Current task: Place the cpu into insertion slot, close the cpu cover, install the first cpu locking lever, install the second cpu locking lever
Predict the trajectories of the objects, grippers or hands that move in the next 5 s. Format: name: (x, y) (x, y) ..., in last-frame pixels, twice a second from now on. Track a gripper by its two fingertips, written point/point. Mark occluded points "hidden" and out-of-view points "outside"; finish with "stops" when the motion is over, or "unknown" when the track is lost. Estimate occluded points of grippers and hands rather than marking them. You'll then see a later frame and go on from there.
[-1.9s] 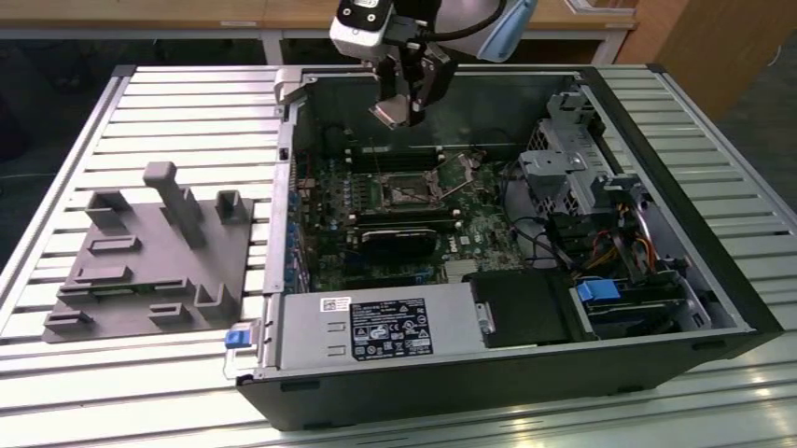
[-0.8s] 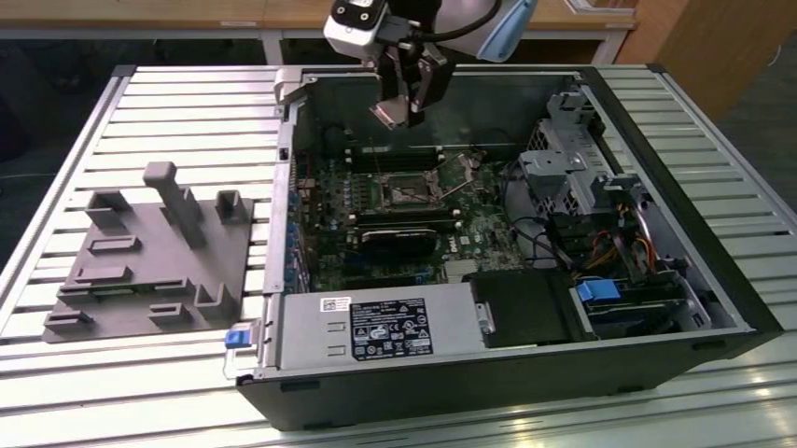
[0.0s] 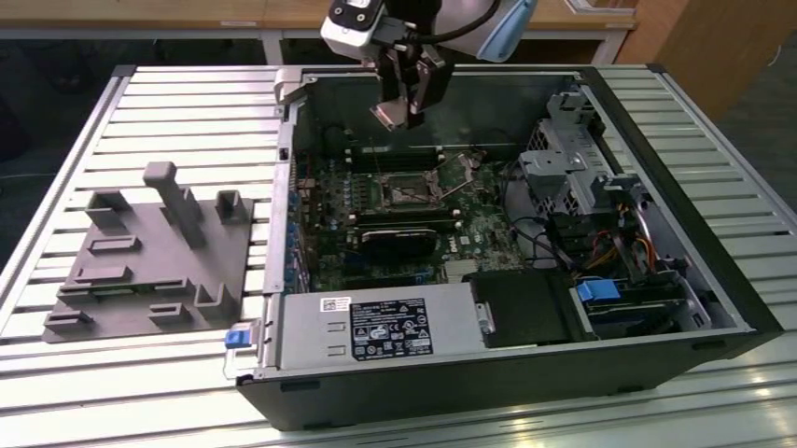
silver CPU chip: (395, 112) (395, 114) (396, 116) (396, 119) (396, 120) (396, 122) (396, 123) stops
gripper: (411, 137)/(391, 115) (411, 139)/(391, 117) (410, 142)/(392, 119) (409, 144)/(394, 120) (408, 146)/(396, 122) (408, 148)/(396, 123) (407, 149)/(396, 125) (406, 151)/(396, 126) (406, 152)/(396, 127) stops

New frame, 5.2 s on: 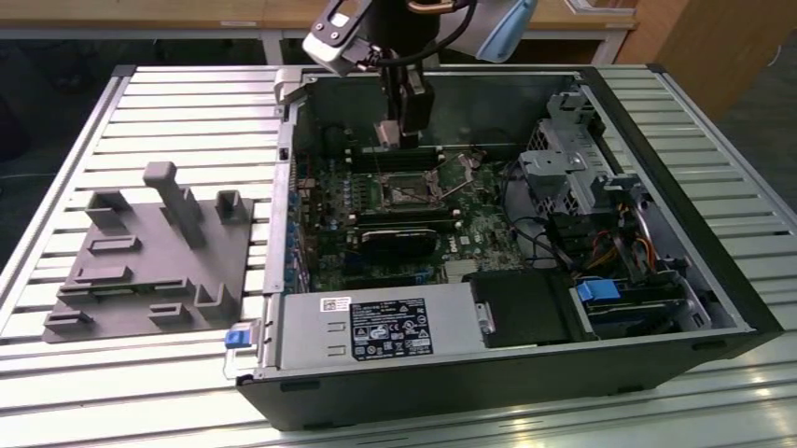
silver CPU chip: (397, 131) (399, 134) (401, 137) (403, 140) (404, 143) (406, 146) (406, 147) stops
gripper: (407, 158)/(397, 134) (406, 162)/(398, 137) (411, 165)/(402, 140) (412, 166)/(404, 141) (413, 169)/(405, 144) (415, 172)/(407, 148) stops

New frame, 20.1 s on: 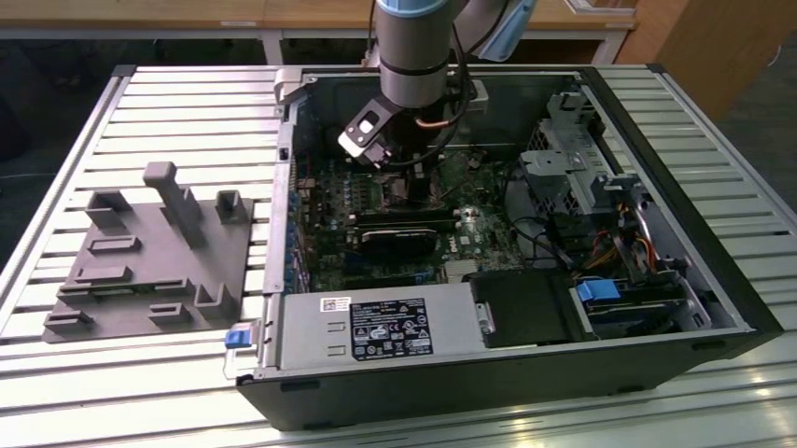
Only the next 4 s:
gripper: (414, 211)/(409, 186) (414, 212)/(409, 186) (415, 211)/(410, 184) (415, 208)/(410, 182) (415, 206)/(410, 182) (414, 200)/(411, 187) (412, 194)/(412, 192) stops

